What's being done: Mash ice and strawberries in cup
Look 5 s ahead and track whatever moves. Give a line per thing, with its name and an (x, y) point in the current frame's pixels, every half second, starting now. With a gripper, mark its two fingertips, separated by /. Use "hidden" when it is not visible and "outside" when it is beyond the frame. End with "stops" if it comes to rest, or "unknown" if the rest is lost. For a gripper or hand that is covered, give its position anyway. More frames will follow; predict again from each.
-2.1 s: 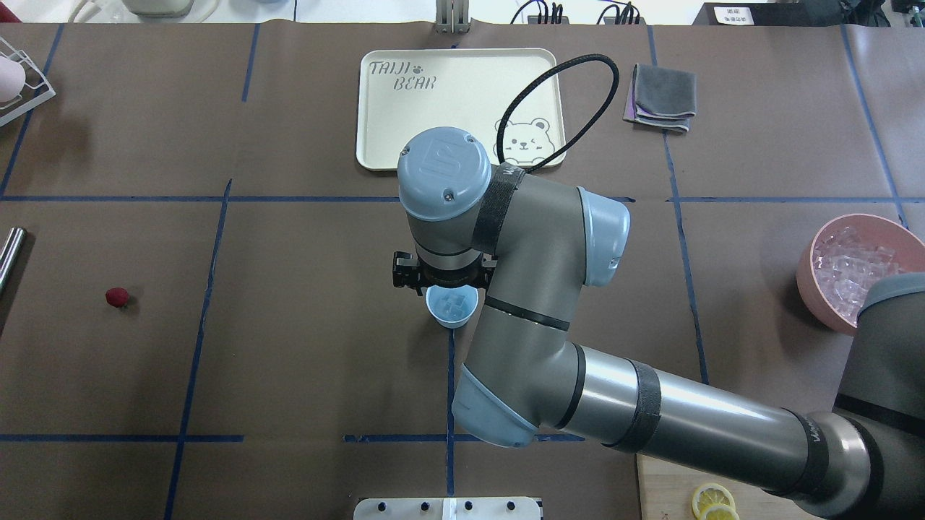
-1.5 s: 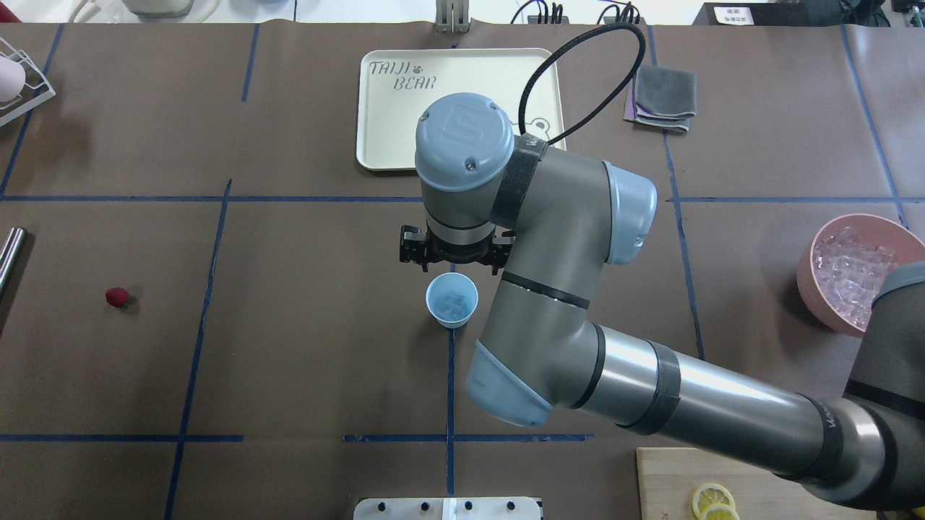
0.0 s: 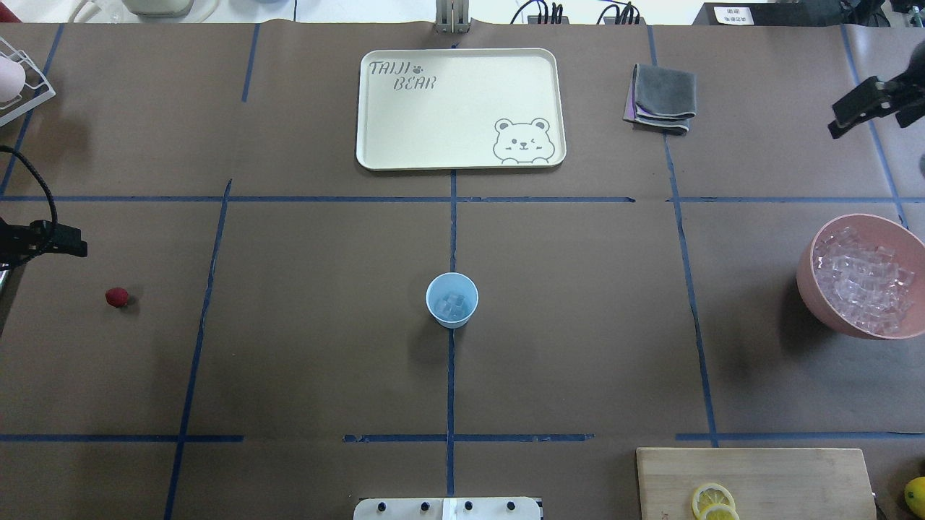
red strawberry: (117, 298) (117, 298) (117, 298) hidden hidden hidden hidden hidden (117, 298) (118, 296) (129, 273)
robot's left gripper: (29, 262)/(90, 255) (80, 283)/(134, 276) (103, 300)/(156, 294) (93, 308)/(146, 302) (98, 307)/(149, 301) (103, 307)/(147, 302) (110, 306)/(143, 303) (110, 305)/(142, 301) (109, 302)/(141, 299) (118, 299)/(138, 297) (108, 274)/(126, 271)
robot's right gripper: (837, 133)/(900, 122) outside outside outside outside outside outside outside outside outside outside

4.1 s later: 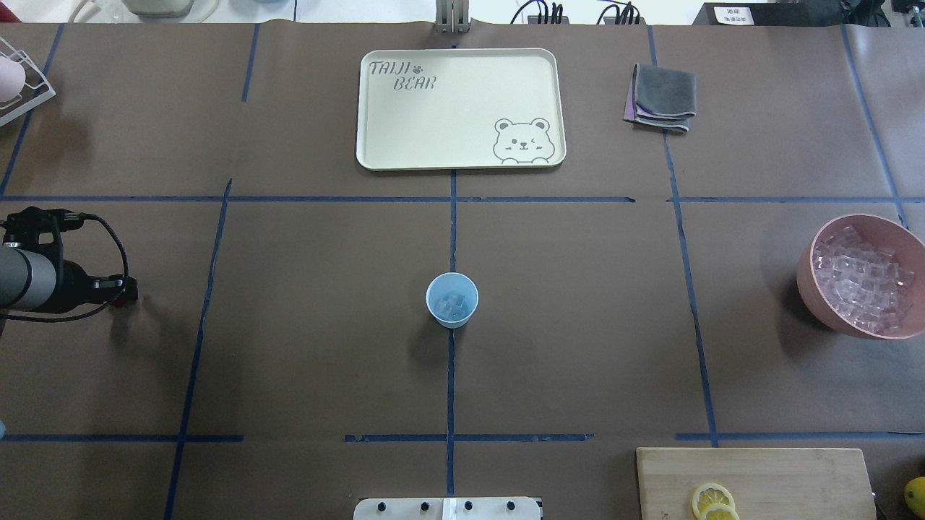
red strawberry: (117, 298) (118, 296) (131, 270) (171, 247) (316, 253) (419, 268) (438, 284) (450, 298) (456, 304) stops
robot's left gripper: (110, 302)/(141, 298) (119, 298)/(137, 296) (108, 271)/(127, 267) (175, 230)/(196, 226) (314, 252)/(334, 246) (414, 268)/(434, 262) (435, 283)/(455, 278) (444, 302)/(463, 296) (444, 305)/(463, 299) (429, 307)/(472, 295) (420, 303)/(478, 286)

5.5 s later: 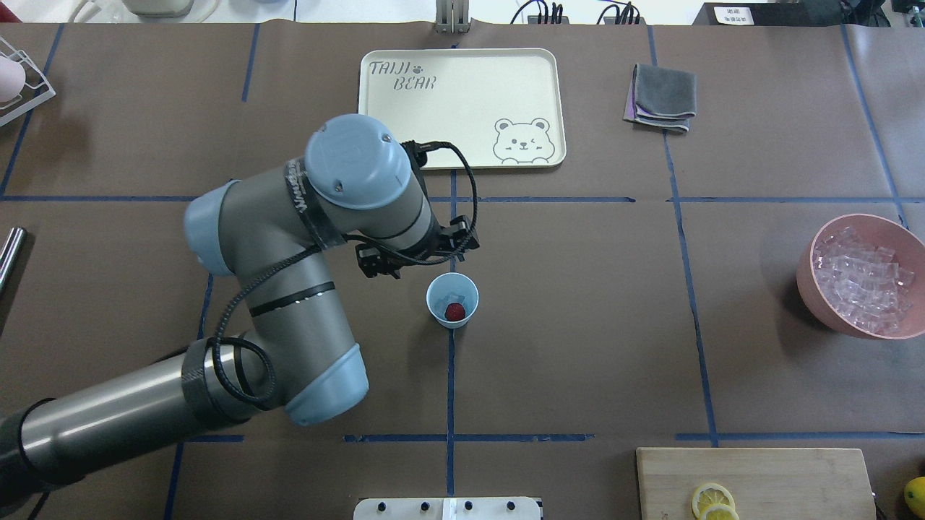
robot's left gripper: (377, 260)/(436, 245) (227, 189)/(287, 184) (60, 163)/(119, 172) outside/(18, 208) outside/(9, 230) outside/(33, 242) outside/(41, 248) outside/(40, 251) outside/(41, 253) (3, 258)/(53, 260) (4, 261)/(51, 264)

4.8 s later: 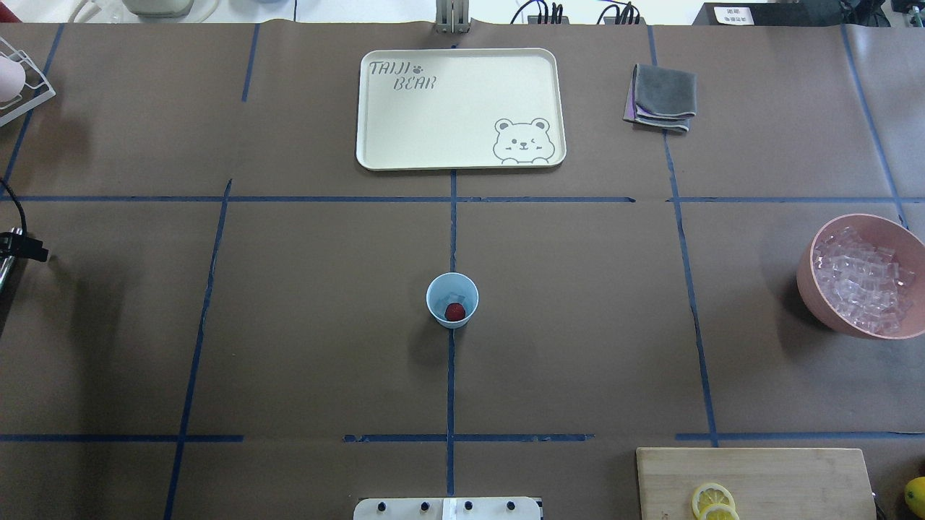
steel muddler with black tip: (1, 277) (1, 277) (3, 276) (5, 275) (9, 256) (18, 201) (28, 138) (48, 88) (155, 118) (263, 156) (343, 181)
robot's left gripper: (5, 259)/(53, 262) (4, 263)/(47, 266) (9, 266)/(38, 268) (17, 266)/(32, 267) (26, 246)/(41, 247) (36, 176)/(50, 179) (34, 93)/(52, 100) (58, 52)/(78, 61) (151, 83)/(171, 91) (287, 130)/(303, 138) (338, 144)/(350, 153)

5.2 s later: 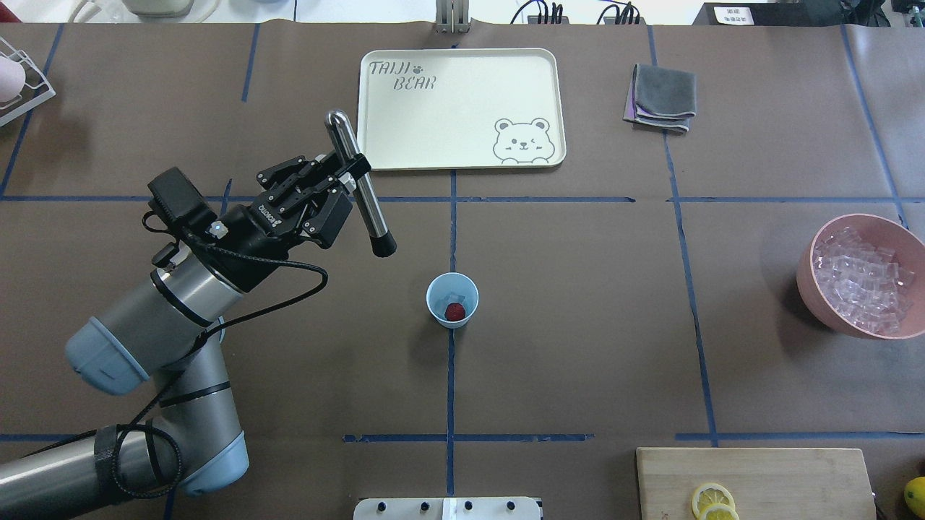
steel muddler with black tip: (361, 183) (392, 207) (408, 217) (421, 225) (434, 234) (441, 248) (442, 259) (441, 261) (440, 261) (440, 252) (444, 224)
robot's left gripper: (353, 148)/(366, 158) (385, 172)/(398, 182) (418, 193)/(432, 204) (431, 198)/(445, 208) (437, 202)/(451, 212) (443, 217)/(456, 227) (443, 229)/(456, 238) (441, 231)/(455, 241) (439, 232)/(453, 241) (441, 229)/(455, 238) (442, 202)/(457, 212)

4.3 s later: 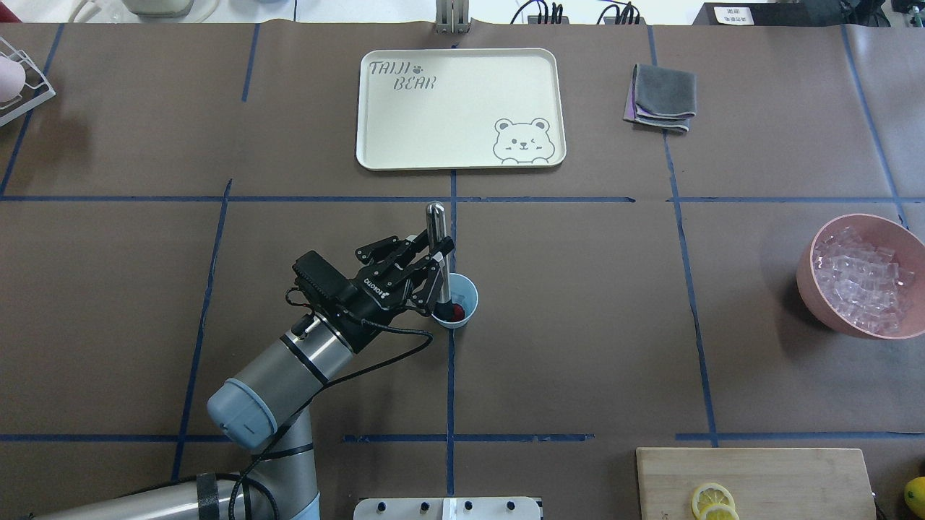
steel muddler with black tip: (439, 261) (443, 233) (446, 205) (409, 150) (308, 137) (213, 168) (114, 188) (23, 241) hidden hidden (0, 270)
robot's left gripper: (440, 231)/(454, 240) (444, 214)/(458, 223) (440, 154)/(457, 164) (389, 97)/(406, 104) (300, 98)/(313, 100) (213, 133)/(225, 134) (122, 159)/(135, 156) (39, 213)/(55, 211) outside/(10, 239) outside/(9, 247) (2, 255)/(19, 257)

